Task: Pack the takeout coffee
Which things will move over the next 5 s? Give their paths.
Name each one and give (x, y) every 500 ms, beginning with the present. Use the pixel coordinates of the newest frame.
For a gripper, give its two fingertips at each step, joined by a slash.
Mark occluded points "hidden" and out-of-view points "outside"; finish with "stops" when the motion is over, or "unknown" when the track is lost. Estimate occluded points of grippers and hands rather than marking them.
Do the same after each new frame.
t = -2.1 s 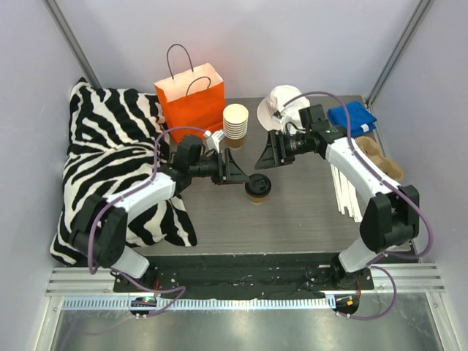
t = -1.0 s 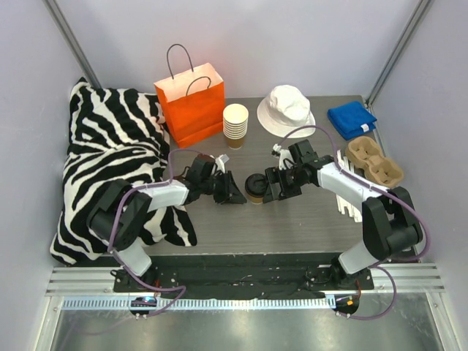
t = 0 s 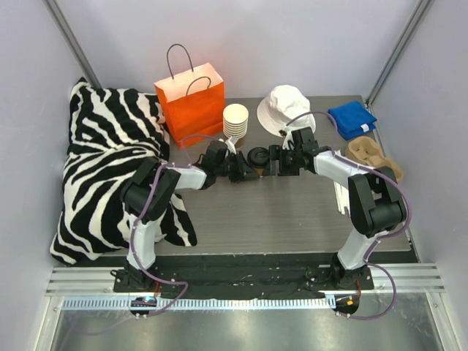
coffee cup with black lid: (258, 162) (257, 160) (257, 157) (259, 150) (258, 145) (258, 141) stops
robot's left gripper: (257, 177)/(258, 175) (242, 181)/(248, 179) (228, 187)/(235, 184) (223, 187)/(232, 182) (217, 188)/(227, 184) (207, 188)/(222, 189) (189, 175)/(207, 184) (183, 185)/(200, 194) (187, 184)/(203, 192) (195, 182)/(209, 186) (196, 180)/(209, 183)
robot's right gripper: (264, 174)/(279, 174) (257, 176)/(273, 177) (256, 171)/(272, 172) (259, 162)/(275, 164) (254, 152)/(269, 154) (278, 148)/(297, 146) (328, 177)/(349, 175) (355, 164)/(369, 162) (372, 166)/(380, 165) (370, 173)/(375, 173) (370, 173)/(375, 173)

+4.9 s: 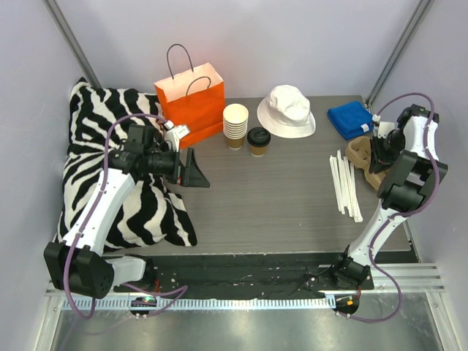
brown pulp cup carrier: (373, 162) (372, 162) (372, 162) (371, 162) (369, 158) (365, 139) (320, 152) (295, 160) (287, 163) (286, 164) (284, 165)
brown pulp cup carrier: (373, 161) (372, 161) (372, 161) (371, 161) (370, 157) (365, 138) (322, 152) (299, 160) (291, 163) stops
robot's left gripper: (196, 180)/(209, 183) (195, 179)/(208, 181) (196, 180)/(208, 180) (195, 180)/(207, 180) (196, 180)/(207, 180) (197, 179)/(208, 178) (222, 163)/(236, 165) (274, 176)/(283, 179) (276, 177)/(282, 179) stops
robot's right gripper: (370, 172)/(376, 173) (368, 172)/(373, 172) (365, 169)/(370, 170) (369, 169)/(369, 169) (375, 162)/(375, 162) (371, 152)/(371, 152) (316, 160)/(316, 160) (294, 170)/(294, 170) (288, 169)/(288, 170) (287, 171)/(287, 172) (286, 173)/(286, 174)

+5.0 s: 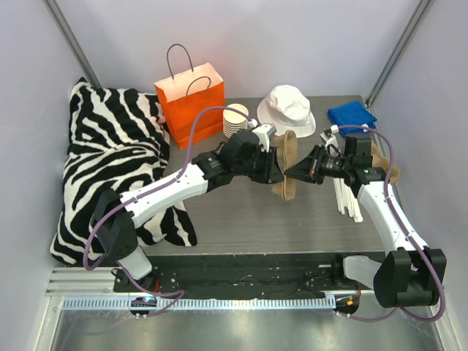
brown pulp cup carrier: (284, 165) (284, 164) (270, 176) (254, 192) (247, 199) stops
brown pulp cup carrier: (289, 165) (290, 164) (290, 166) (289, 170) (319, 154) (357, 152) (372, 159) stops
robot's left gripper: (278, 177)/(284, 178) (280, 176)/(281, 176) (271, 176)/(271, 176) (265, 174)/(273, 175) (252, 179)/(270, 182) (234, 174)/(249, 176) (222, 178)/(237, 179) (220, 181)/(235, 181) (219, 181)/(235, 181) (216, 184)/(233, 183) (237, 201)/(248, 203)
robot's right gripper: (286, 173)/(286, 174) (286, 173)/(286, 173) (287, 174)/(287, 174) (288, 178)/(288, 178) (306, 169)/(306, 169) (374, 169)/(375, 169) (377, 168)/(378, 168) (378, 163)/(378, 163) (380, 158)/(380, 158) (367, 160)/(381, 160) (355, 151)/(373, 152)

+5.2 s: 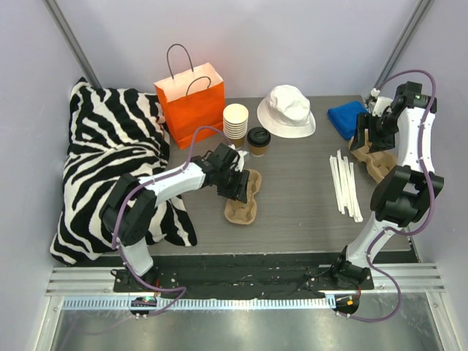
brown pulp cup carrier: (244, 197) (243, 197) (240, 204) (232, 209) (217, 210) (212, 211) stops
orange paper bag: (191, 105) (191, 105) (191, 105) (191, 105) (191, 105) (191, 105) (191, 105) (184, 99) (158, 67) (215, 80) (273, 162)
robot's left gripper: (236, 199)/(246, 201) (229, 188)/(243, 193) (225, 199)/(233, 202) (208, 209)/(208, 209) (190, 208)/(200, 212) (166, 102)/(188, 114) (173, 94)/(189, 109) (177, 100)/(179, 102) (146, 73)/(146, 73) (191, 70)/(191, 70) (259, 195)/(259, 196)
robot's right gripper: (352, 150)/(370, 152) (345, 151)/(362, 153) (340, 151)/(357, 154) (337, 151)/(354, 154) (332, 154)/(350, 156) (329, 154)/(348, 156) (328, 154)/(348, 157) (328, 156)/(348, 159) (330, 153)/(350, 155) (338, 139)/(361, 141) (350, 125)/(374, 127)

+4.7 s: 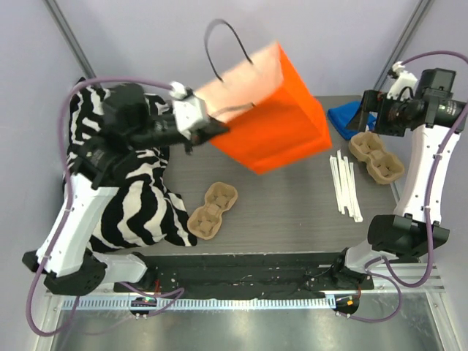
orange paper bag: (263, 110) (280, 201) (282, 211) (283, 218) (282, 221) (280, 225) (285, 217) (294, 203) (295, 203) (293, 209) (292, 210)
robot's left gripper: (233, 130)/(233, 130) (254, 204)/(254, 205) (250, 214)/(250, 215) (253, 217)/(253, 218) (252, 219)/(251, 219) (248, 221)/(247, 222) (248, 195)/(240, 210) (208, 155)/(217, 179) (218, 164)/(221, 182) (220, 175)/(219, 189) (223, 182)/(222, 190)
robot's right gripper: (348, 127)/(373, 130) (344, 128)/(366, 124) (306, 146)/(323, 125) (272, 179)/(276, 148) (259, 192)/(253, 160) (256, 196)/(251, 176) (265, 175)/(265, 174) (307, 158)/(307, 158) (311, 163)/(311, 163) stops

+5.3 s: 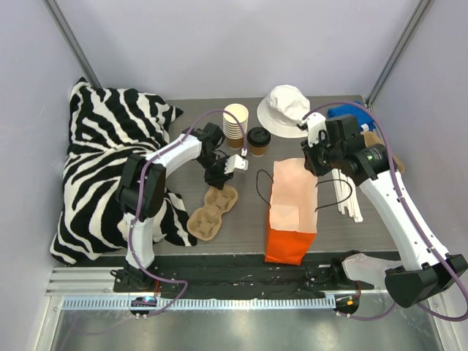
brown pulp cup carrier: (212, 212) (215, 214) (215, 216) (217, 193) (220, 139) (252, 125) (285, 141) (298, 156) (295, 195) (295, 198) (295, 186)
orange paper bag: (292, 211) (293, 212) (293, 212) (293, 209) (292, 201) (293, 203) (292, 205) (288, 202) (289, 202) (291, 205) (285, 204)
robot's left gripper: (223, 185)/(223, 189) (222, 189)/(222, 189) (220, 189)/(220, 189) (217, 184)/(217, 185) (204, 117)/(204, 117) (227, 93)/(227, 94) (273, 88)/(273, 89) (288, 136)/(288, 136) (293, 165)/(293, 166) (293, 164)/(293, 164) (293, 152)/(293, 152)
robot's right gripper: (307, 166)/(309, 165) (298, 169)/(313, 158) (293, 169)/(305, 152) (297, 163)/(297, 163) (307, 156)/(307, 156) (309, 159)/(309, 159) (310, 161)/(310, 160) (311, 159)/(311, 159) (313, 159)/(313, 159) (313, 163)/(313, 163) (310, 167)/(310, 167)

